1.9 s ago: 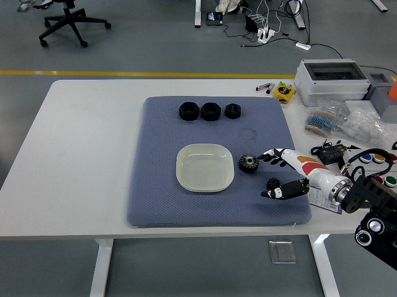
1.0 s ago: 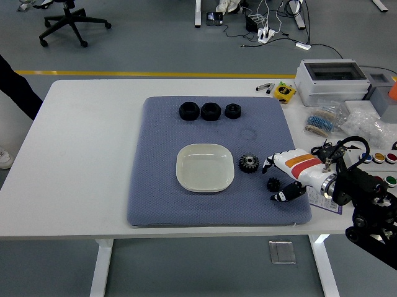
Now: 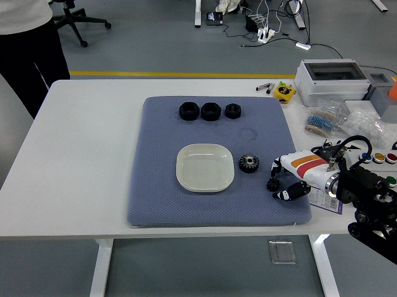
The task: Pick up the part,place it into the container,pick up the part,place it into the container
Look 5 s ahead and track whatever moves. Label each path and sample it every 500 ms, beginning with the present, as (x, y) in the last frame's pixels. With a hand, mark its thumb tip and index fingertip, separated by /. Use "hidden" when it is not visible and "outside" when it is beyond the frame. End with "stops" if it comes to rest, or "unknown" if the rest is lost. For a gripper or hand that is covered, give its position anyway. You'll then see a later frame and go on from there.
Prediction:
five-fingered robot hand: (273, 196)/(272, 178) (273, 193)/(274, 179) (272, 192)/(274, 180) (270, 190)/(274, 183) (270, 189)/(277, 184) (270, 185)/(279, 180) (264, 175)/(273, 170) (262, 192)/(264, 164) (266, 188)/(265, 167) (271, 185)/(267, 172) (266, 187)/(259, 168)

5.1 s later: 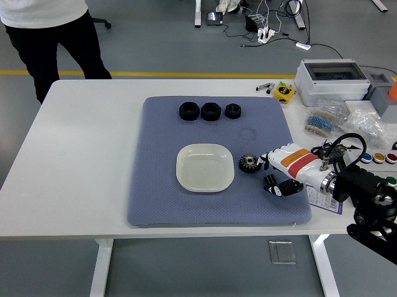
small black gear: (270, 181) (270, 181) (270, 181) (271, 181) (269, 183) (262, 182) (240, 174) (214, 164) (208, 164) (208, 167) (208, 168)
five-fingered robot hand: (265, 187)/(257, 166) (273, 192)/(256, 164) (272, 188)/(265, 170) (273, 187)/(268, 174) (272, 188)/(266, 176) (265, 188)/(259, 175) (242, 182)/(237, 167) (216, 172)/(213, 157) (212, 169)/(206, 149) (219, 166)/(207, 132) (239, 171)/(226, 134)

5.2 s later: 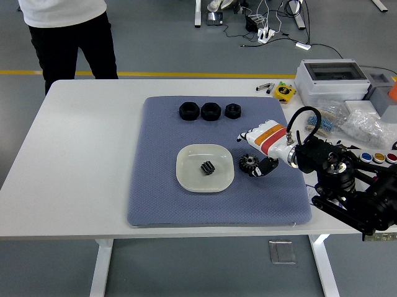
large black gear: (249, 163) (249, 163) (249, 163) (250, 164) (250, 164) (249, 162) (246, 158) (230, 152) (213, 161) (201, 174) (201, 179)
five-fingered robot hand: (250, 174)/(238, 140) (250, 178)/(244, 149) (249, 177)/(249, 153) (246, 177)/(246, 155) (245, 177)/(247, 155) (243, 174)/(246, 153) (240, 169)/(243, 149) (225, 164)/(227, 141) (208, 174)/(209, 150) (197, 187)/(196, 163) (202, 188)/(200, 166)
human hand with bracelet on the left: outside outside outside outside outside (74, 59)/(73, 66) (114, 74)/(102, 76) (128, 78)/(114, 82) stops
human hand with watch on the right: outside outside outside outside outside (207, 54)/(218, 63) (234, 74)/(251, 78) (243, 79)/(259, 84) stops

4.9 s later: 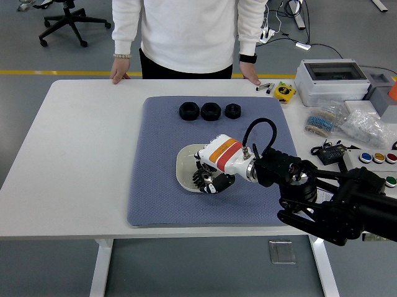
large black gear: (203, 179) (194, 180) stops
five-fingered robot hand: (201, 189)/(199, 167) (207, 182)/(202, 161) (213, 157)/(216, 137) (185, 159)/(185, 140) (223, 110)/(207, 117) (284, 87)/(257, 96) (306, 83)/(271, 91) (319, 75)/(288, 84) (289, 75)/(271, 82) (273, 77)/(262, 82) (306, 42)/(295, 56)
human hand with bracelet on the left: (130, 79)/(115, 83) (130, 79)/(115, 83) (96, 47)/(103, 53) outside outside outside outside outside outside outside outside
human hand with watch on the right: (244, 79)/(259, 85) (244, 79)/(259, 85) (241, 78)/(257, 84) (145, 54)/(149, 58) (1, 63)/(6, 71) outside outside outside outside outside outside

